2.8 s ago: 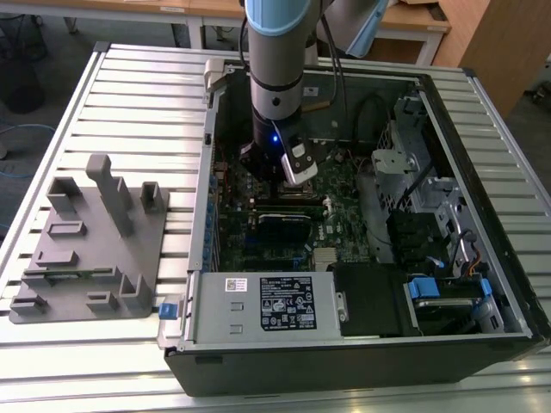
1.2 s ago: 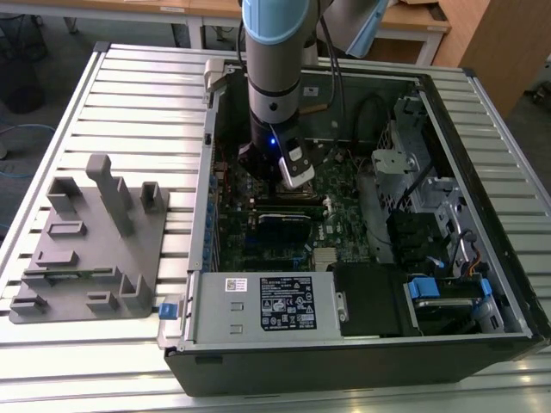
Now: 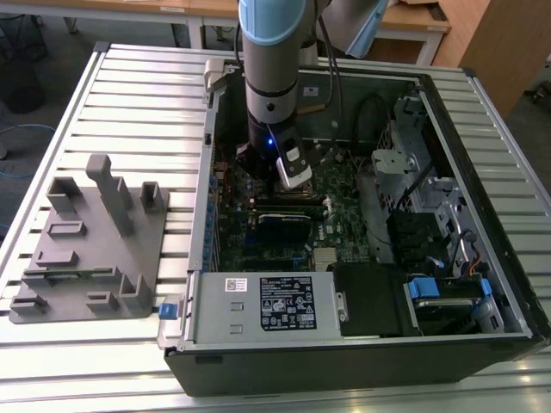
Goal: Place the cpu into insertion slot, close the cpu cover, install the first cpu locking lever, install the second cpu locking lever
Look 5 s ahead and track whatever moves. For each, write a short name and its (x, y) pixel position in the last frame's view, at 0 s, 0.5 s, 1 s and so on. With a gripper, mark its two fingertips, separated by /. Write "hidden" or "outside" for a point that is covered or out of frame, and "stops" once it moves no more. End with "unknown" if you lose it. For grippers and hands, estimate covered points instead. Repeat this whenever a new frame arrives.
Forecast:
black robot gripper: (269, 196)/(273, 196) (269, 196)/(273, 196) (269, 196)/(273, 196) (268, 193)/(272, 193) (268, 189)/(272, 189) (269, 186)/(273, 186) (269, 185)/(273, 185) (274, 186)/(278, 186) (280, 186)/(284, 186) (286, 186)/(291, 186) (290, 185)/(294, 185)

